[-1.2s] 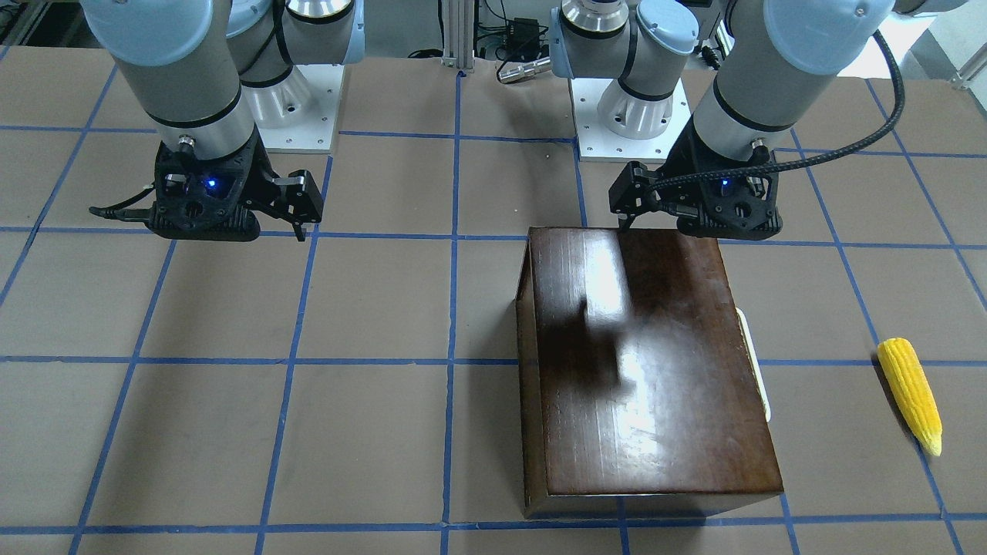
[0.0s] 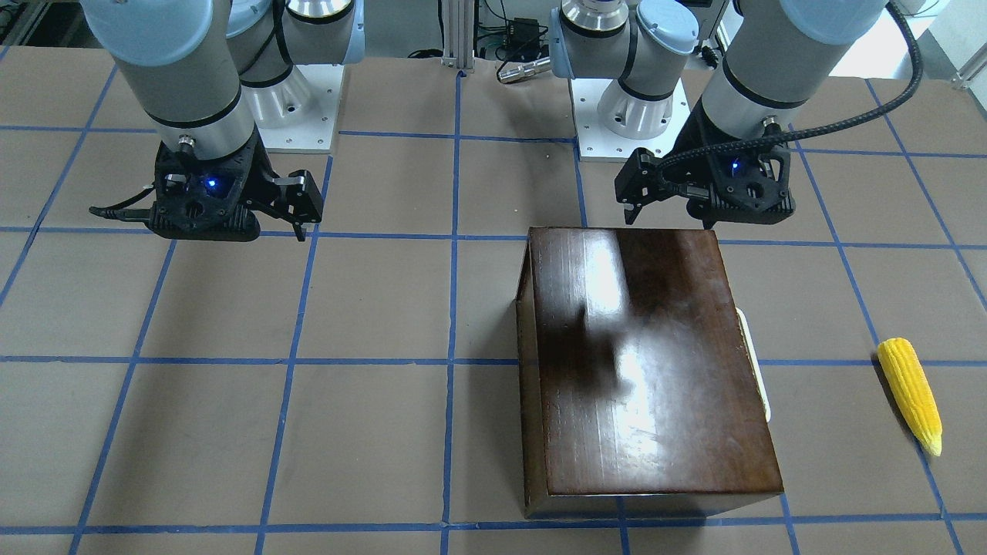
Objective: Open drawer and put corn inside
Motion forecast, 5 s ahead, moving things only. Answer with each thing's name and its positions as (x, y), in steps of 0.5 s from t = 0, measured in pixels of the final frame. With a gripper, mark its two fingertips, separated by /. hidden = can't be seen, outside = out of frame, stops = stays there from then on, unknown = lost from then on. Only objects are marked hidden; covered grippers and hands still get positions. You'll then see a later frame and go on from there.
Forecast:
robot's left gripper: (698, 224)/(628, 220) (700, 225)/(629, 220) (700, 228)/(629, 223) (738, 236)/(665, 235) (811, 255)/(744, 259) (877, 286)/(817, 283) (876, 329)/(818, 315) (829, 353)/(781, 337) (811, 367)/(767, 351) (795, 374)/(754, 357) (775, 373)/(737, 356)

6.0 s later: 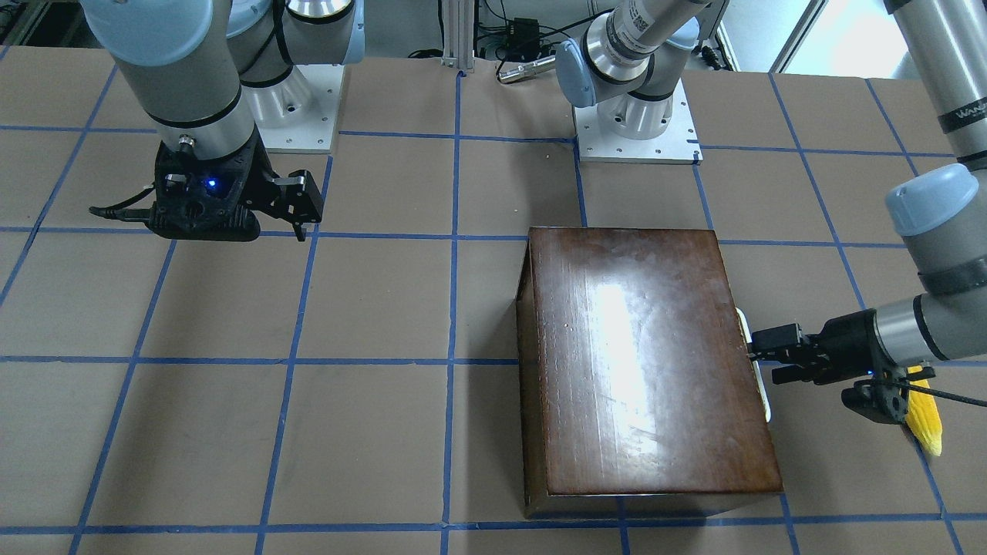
wooden drawer with white handle: (654, 367) (656, 367) (659, 367) (661, 367) (684, 367) (696, 367) (705, 367) (716, 367) (726, 367) (732, 367) (737, 367)
robot's left gripper: (768, 376)/(731, 358) (767, 376)/(731, 359) (774, 377)/(737, 359) (790, 377)/(753, 358) (803, 376)/(765, 357) (818, 378)/(777, 359) (829, 378)/(786, 359) (844, 373)/(801, 356) (858, 372)/(814, 355) (863, 373)/(818, 355) (871, 374)/(824, 355)

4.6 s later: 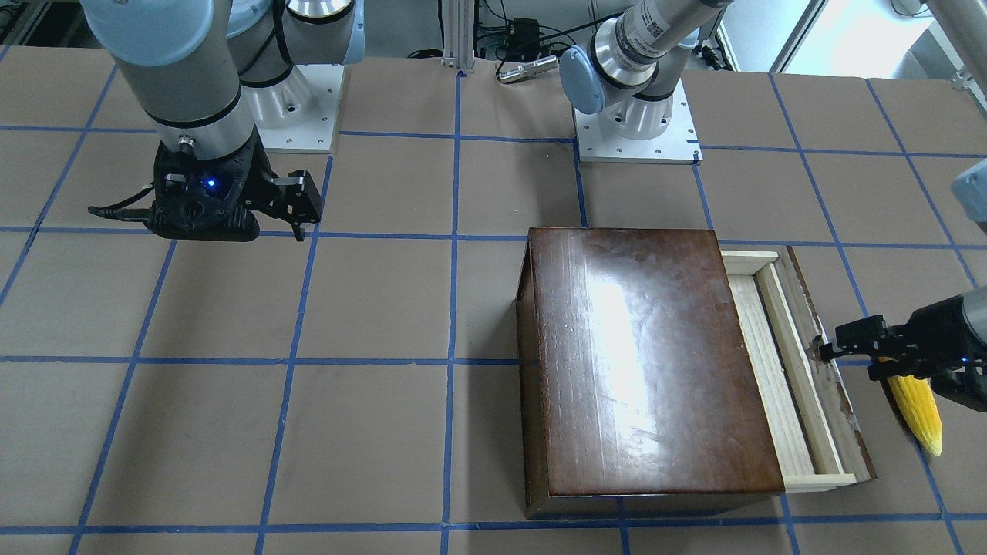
yellow corn cob: (910, 395) (910, 395) (910, 395) (910, 395) (910, 395) (910, 395) (910, 395) (910, 395) (913, 395) (920, 395) (937, 390)
robot's left gripper: (864, 373)/(819, 355) (872, 374)/(825, 355) (880, 372)/(833, 354) (916, 369)/(863, 353) (959, 368)/(907, 366) (961, 382)/(910, 389) (941, 385)/(892, 393) (939, 389)/(889, 395) (933, 399)/(888, 403) (924, 400)/(905, 402) (942, 398)/(926, 400)

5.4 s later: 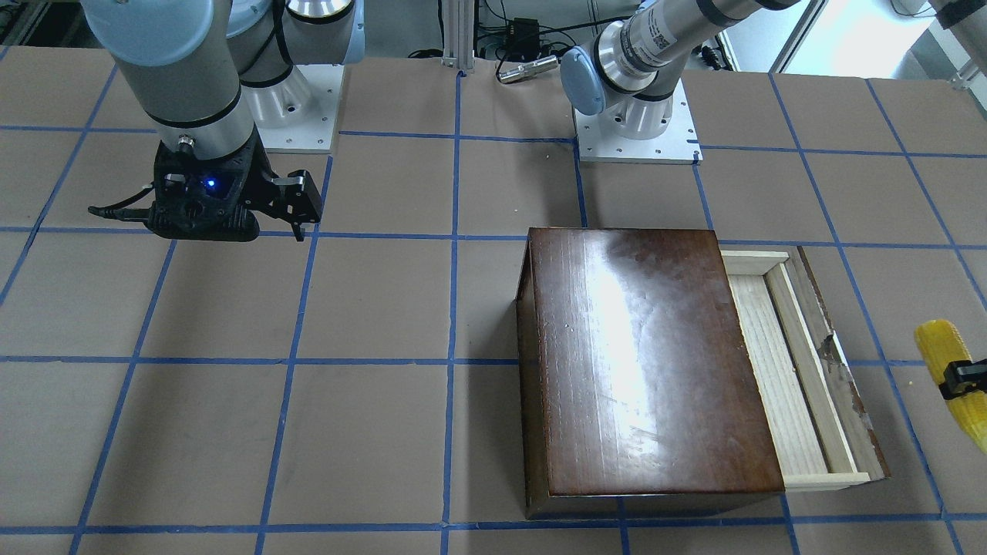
yellow corn cob: (953, 385) (932, 370) (911, 355) (883, 351) (846, 360) (815, 369) (795, 378) (785, 387) (787, 390) (791, 392) (795, 394)
robot's left gripper: (961, 392)/(944, 392) (969, 366)/(949, 366) (937, 353)/(916, 353) (875, 359)/(856, 360) (828, 364)/(811, 366) (818, 378)/(802, 380) (792, 386)/(776, 387) (784, 392)/(767, 392) (802, 394)/(758, 392) (837, 377)/(775, 376) (858, 351)/(783, 347)

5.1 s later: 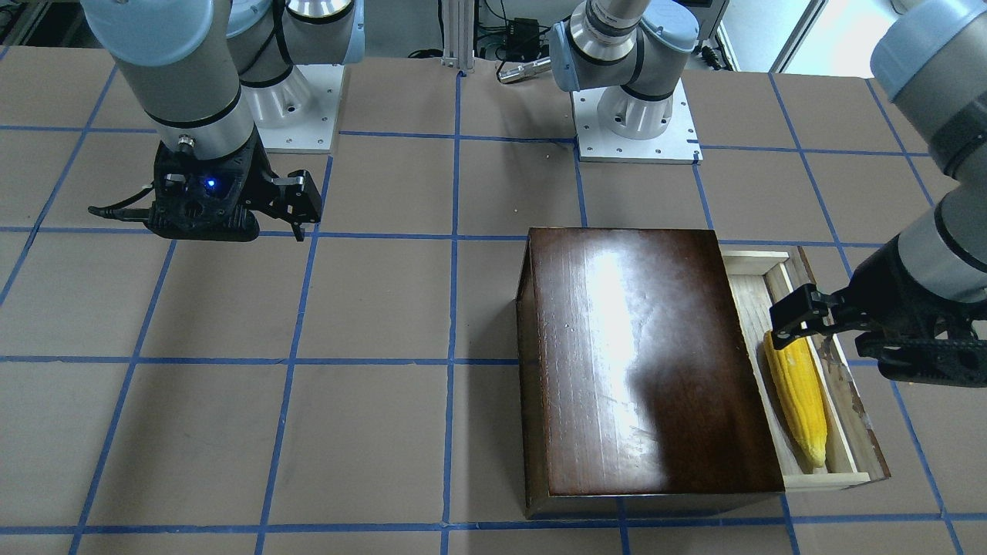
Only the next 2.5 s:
robot's left gripper: (849, 348)/(772, 341) (771, 323)/(692, 316) (695, 295)/(619, 292) (683, 251)/(610, 248) (683, 240)/(612, 237) (685, 241)/(613, 238)

